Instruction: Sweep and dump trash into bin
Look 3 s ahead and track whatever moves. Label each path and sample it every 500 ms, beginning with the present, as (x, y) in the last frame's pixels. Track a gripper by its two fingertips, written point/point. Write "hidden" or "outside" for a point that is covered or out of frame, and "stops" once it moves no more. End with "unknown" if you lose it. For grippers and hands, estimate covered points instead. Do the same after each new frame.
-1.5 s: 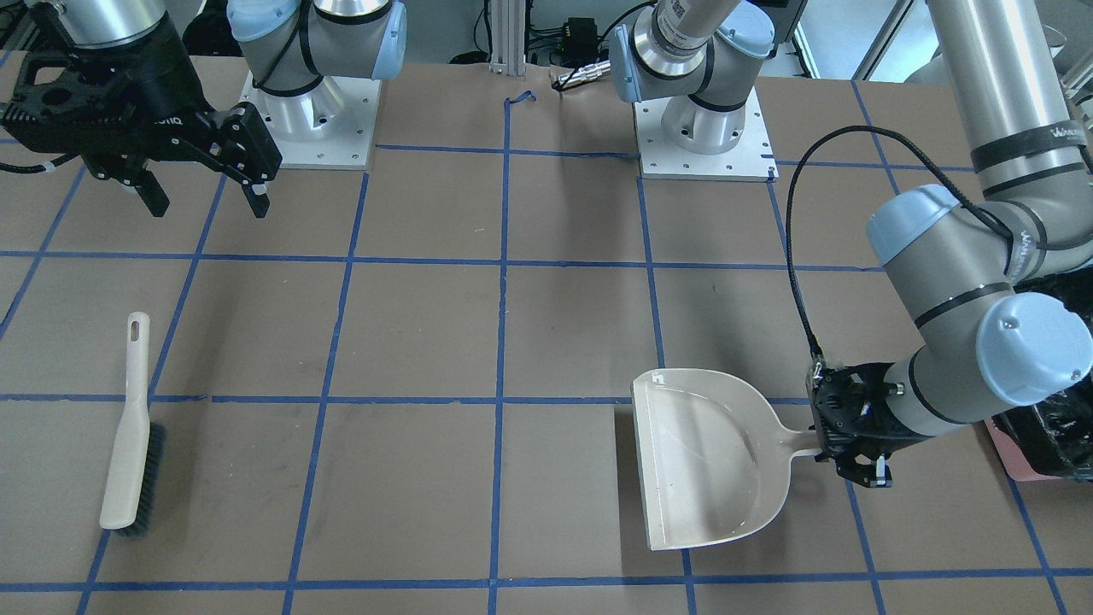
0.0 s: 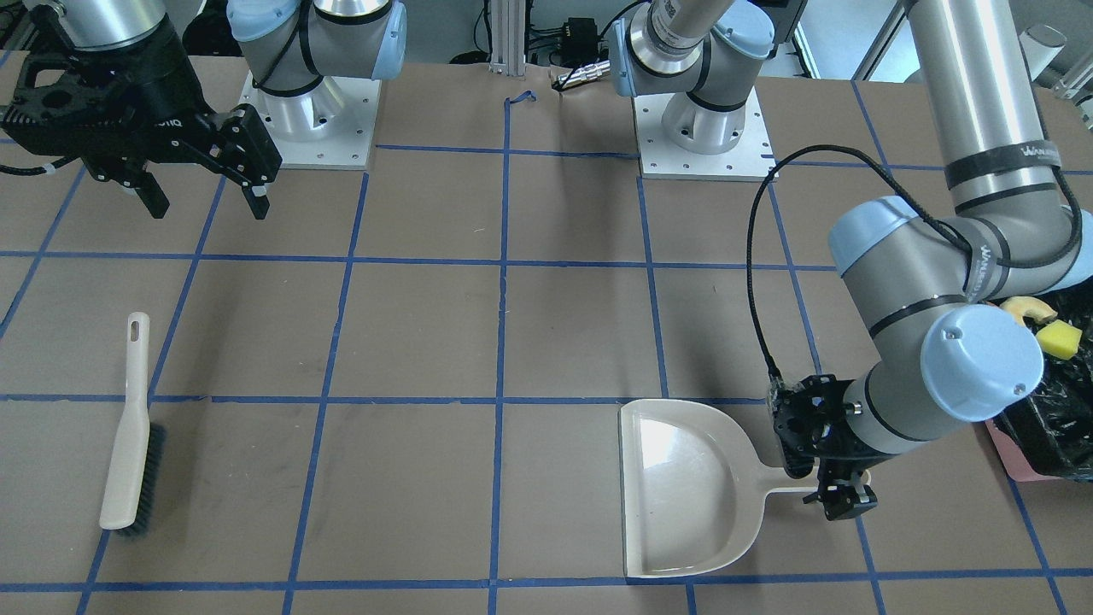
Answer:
robot's left gripper: (805, 499)/(786, 429) (752, 456)/(712, 388) (745, 375)/(681, 318) (770, 256)/(691, 215) (778, 202)/(691, 177) stops

